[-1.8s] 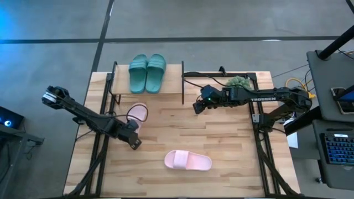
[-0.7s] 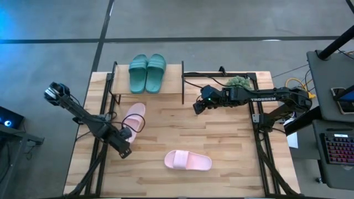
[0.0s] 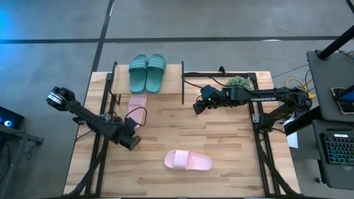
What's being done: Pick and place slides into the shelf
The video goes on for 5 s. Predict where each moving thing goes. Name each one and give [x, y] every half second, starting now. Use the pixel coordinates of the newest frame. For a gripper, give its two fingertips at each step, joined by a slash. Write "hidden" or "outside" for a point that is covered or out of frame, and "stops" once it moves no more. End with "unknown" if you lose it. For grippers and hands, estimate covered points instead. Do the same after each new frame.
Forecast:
pink slide sandal: [188, 160] [188, 160] [188, 160] [187, 161] [184, 162] [181, 163] [179, 160] [176, 155] [173, 150] [170, 139] [168, 123]
robot's left gripper: [134, 130]/[134, 130] [137, 129]/[137, 129] [134, 139]/[134, 140] [134, 138]/[134, 139] [136, 133]/[136, 133] [127, 129]/[128, 130] [125, 128]/[125, 128] [124, 127]/[125, 128] [122, 127]/[123, 128] stops
robot's right gripper: [194, 105]/[200, 102] [193, 109]/[199, 106] [202, 140]/[205, 137] [203, 157]/[203, 157] [193, 161]/[193, 161] [183, 160]/[183, 160] [176, 162]/[178, 161] [173, 166]/[177, 163] [163, 159]/[166, 158] [165, 121]/[165, 121] [158, 116]/[161, 117]

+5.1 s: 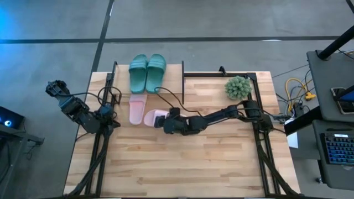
robot's right gripper: [157, 117]/[161, 117] [161, 120]/[166, 119] [177, 116]/[182, 114] [182, 120]/[185, 118] [176, 135]/[177, 134] [166, 133]/[168, 132] [163, 128]/[164, 127] [162, 122]/[164, 121] [179, 116]/[180, 115] [178, 122]/[179, 122] [166, 127]/[168, 126]

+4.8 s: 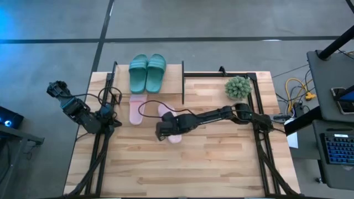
pink slide sandal: [170, 123] [167, 122] [164, 122] [162, 121] [159, 120] [157, 117] [156, 109] [155, 104] stops
robot's right gripper: [167, 129]/[168, 128] [183, 124]/[184, 123] [174, 126]/[176, 126] [166, 117]/[167, 117] [171, 134]/[172, 133] [163, 140]/[165, 139] [157, 128]/[159, 127] [152, 123]/[153, 123] [154, 116]/[155, 115] [149, 123]/[150, 122] [142, 123]/[143, 122]

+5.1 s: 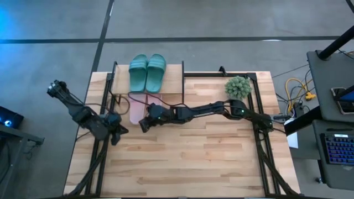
robot's left gripper: [128, 131]/[128, 132] [133, 132]/[133, 133] [134, 127]/[134, 127] [136, 121]/[137, 121] [141, 120]/[141, 120] [137, 116]/[137, 116] [138, 113]/[139, 114] [137, 116]/[137, 117] [129, 116]/[130, 117] [127, 109]/[127, 109] [130, 116]/[130, 117]
robot's right gripper: [140, 122]/[141, 121] [143, 112]/[144, 110] [147, 106]/[148, 104] [146, 106]/[148, 105] [146, 108]/[148, 106] [147, 111]/[149, 109] [150, 112]/[151, 110] [152, 109]/[153, 107] stops

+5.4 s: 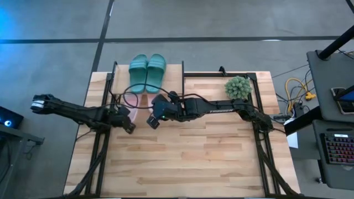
robot's left gripper: [130, 121]/[131, 122] [136, 126]/[136, 126] [132, 127]/[133, 127] [128, 117]/[129, 118] [130, 117]/[131, 117] [132, 114]/[133, 114] [131, 116]/[131, 116] [127, 113]/[128, 113] [123, 107]/[124, 107] [123, 109]/[124, 109] [129, 108]/[129, 108]

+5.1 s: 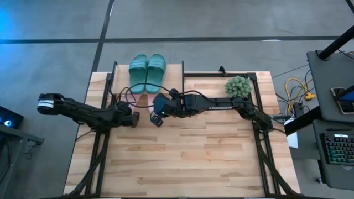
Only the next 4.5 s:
robot's left gripper: [130, 108]/[130, 108] [139, 107]/[139, 107] [142, 106]/[142, 106] [142, 110]/[142, 110] [132, 111]/[133, 111] [127, 111]/[128, 111] [136, 110]/[136, 110] [132, 107]/[136, 110] [130, 108]/[134, 110] [128, 104]/[130, 107]

